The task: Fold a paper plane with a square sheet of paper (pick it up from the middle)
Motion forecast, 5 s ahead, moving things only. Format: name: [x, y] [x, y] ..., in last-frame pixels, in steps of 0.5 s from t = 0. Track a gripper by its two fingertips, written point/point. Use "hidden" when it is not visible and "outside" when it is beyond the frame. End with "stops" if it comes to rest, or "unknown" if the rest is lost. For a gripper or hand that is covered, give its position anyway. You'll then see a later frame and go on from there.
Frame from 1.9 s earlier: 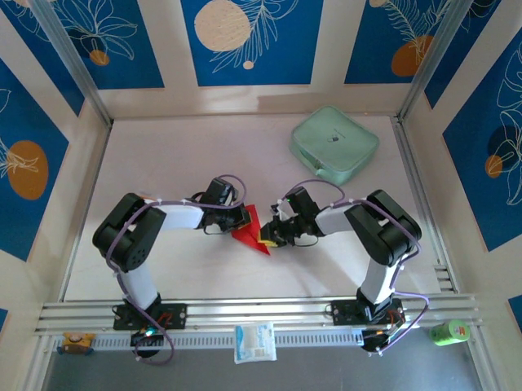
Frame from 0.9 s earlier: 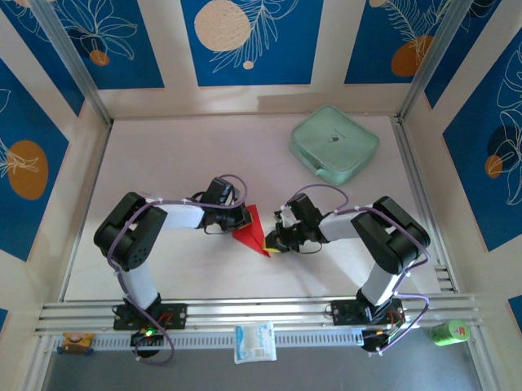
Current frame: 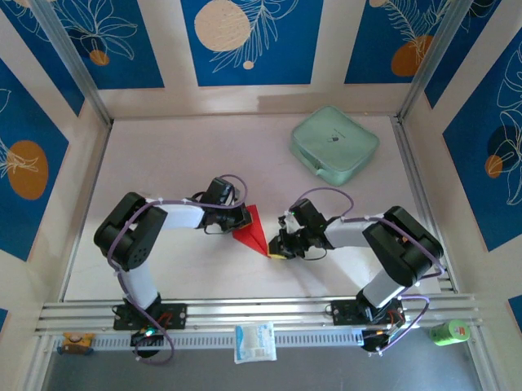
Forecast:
robot's left gripper: [251, 223]/[251, 223] [251, 223]/[251, 223] [251, 223]/[251, 223] [251, 223]/[251, 223] [251, 223]/[251, 223] [251, 224]/[252, 224] [251, 224]/[252, 224] [252, 224]/[252, 224] [252, 223]/[252, 222] [257, 238]/[258, 238] [256, 236]/[256, 236]
robot's right gripper: [269, 253]/[271, 254] [271, 255]/[271, 255] [265, 241]/[265, 241] [257, 247]/[258, 247] [260, 251]/[260, 251] [272, 262]/[272, 262] [261, 240]/[262, 240] [263, 243]/[263, 243] stops

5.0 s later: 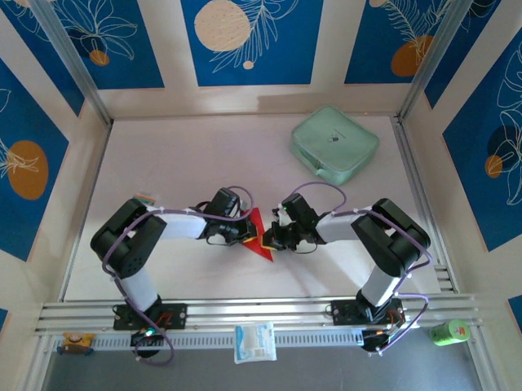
robot's left gripper: [256, 236]/[256, 236] [258, 233]/[259, 233] [251, 224]/[252, 224] [244, 215]/[244, 214] [238, 209]/[238, 209] [232, 202]/[233, 201] [255, 225]/[256, 224] stops
robot's right gripper: [263, 245]/[263, 245] [263, 245]/[263, 245] [263, 245]/[264, 245] [264, 245]/[264, 245] [264, 245]/[265, 245] [265, 246]/[265, 246] [265, 246]/[266, 246] [256, 238]/[256, 238] [263, 249]/[263, 249] [274, 262]/[274, 262] [278, 255]/[280, 256]

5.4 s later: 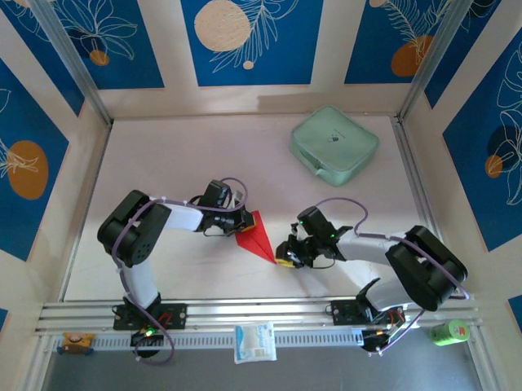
red folded paper: [253, 233] [253, 233] [253, 233] [253, 233] [253, 233] [253, 233] [252, 233] [255, 231] [264, 223] [285, 226] [297, 231]
robot's left gripper: [254, 225]/[254, 225] [254, 225]/[254, 225] [254, 225]/[254, 224] [254, 224]/[254, 224] [254, 224]/[254, 224] [254, 224]/[255, 224] [254, 224]/[255, 223] [248, 218]/[253, 215] [238, 212]/[244, 209] [233, 216]/[239, 213] [230, 222]/[237, 219]
robot's right gripper: [276, 258]/[281, 261] [274, 259]/[279, 262] [273, 257]/[278, 260] [275, 260]/[280, 263] [271, 258]/[277, 261] [268, 247]/[273, 251] [267, 245]/[268, 246] [270, 243]/[270, 243] [278, 239]/[278, 239] [292, 241]/[292, 241] [302, 245]/[302, 245]

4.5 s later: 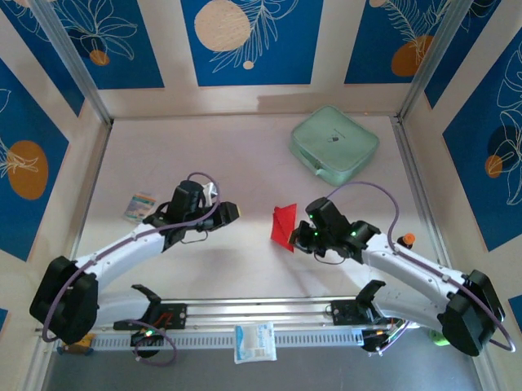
red folded paper: [285, 226] [297, 231] [299, 209] [299, 204] [303, 200] [286, 218] [276, 225] [270, 230] stops
robot's left gripper: [233, 216]/[239, 213] [230, 222]/[237, 219] [223, 218]/[230, 215] [204, 219]/[224, 214] [201, 218]/[222, 212] [189, 220]/[211, 212] [175, 223]/[198, 212] [190, 221]/[207, 213] [193, 223]/[207, 216] [180, 225]/[204, 213] [195, 229]/[210, 218]
robot's right gripper: [292, 241]/[293, 241] [302, 245]/[302, 245] [305, 228]/[305, 228] [307, 219]/[307, 219] [314, 224]/[314, 223] [295, 230]/[295, 230] [279, 244]/[281, 242] [272, 236]/[279, 235] [273, 238]/[276, 238] [277, 244]/[279, 244] [269, 244]/[271, 246]

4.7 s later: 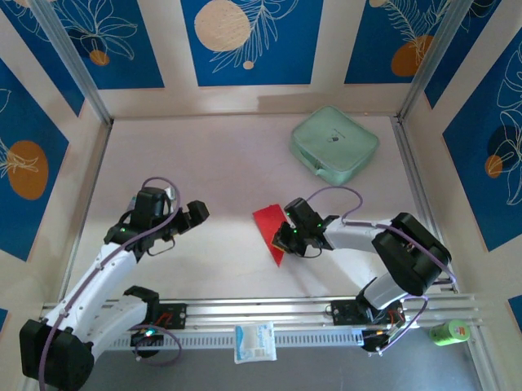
robot's left gripper: [182, 225]/[205, 212] [202, 229]/[213, 219] [235, 227]/[237, 225] [262, 221]/[263, 221] [259, 231]/[260, 230] [260, 233]/[260, 233] [260, 233]/[260, 233] [260, 234]/[260, 234] [260, 234]/[261, 234] [255, 226]/[259, 224] [258, 242]/[267, 246]
robot's right gripper: [276, 244]/[278, 245] [264, 245]/[266, 247] [281, 232]/[284, 234] [281, 237]/[284, 239] [280, 236]/[287, 242] [279, 239]/[286, 245] [275, 227]/[280, 231] [272, 225]/[278, 229] [274, 229]/[276, 230] [283, 225]/[283, 225] [286, 228]/[286, 228]

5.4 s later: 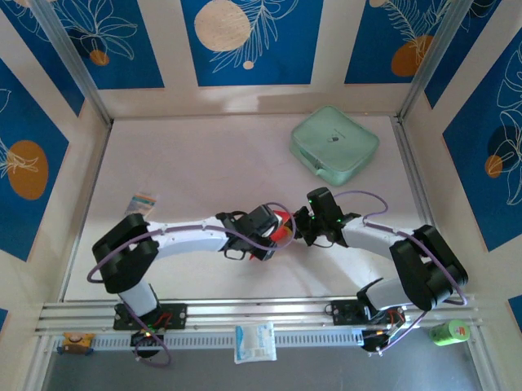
robot's left gripper: [261, 244]/[270, 250] [261, 246]/[265, 248] [261, 246]/[267, 250] [263, 248]/[267, 251] [264, 249]/[265, 250] [264, 250]/[265, 251] [268, 254]/[269, 254] [270, 255]/[270, 255] [273, 255]/[274, 255] [268, 248]/[268, 249] [260, 249]/[262, 250]
robot's right gripper: [286, 227]/[287, 227] [287, 228]/[287, 228] [288, 229]/[288, 229] [287, 227]/[287, 227] [288, 225]/[290, 228] [306, 218]/[312, 224] [313, 225]/[319, 232] [310, 227]/[316, 234] [296, 233]/[300, 236] [287, 222]/[297, 230] [282, 219]/[291, 228]

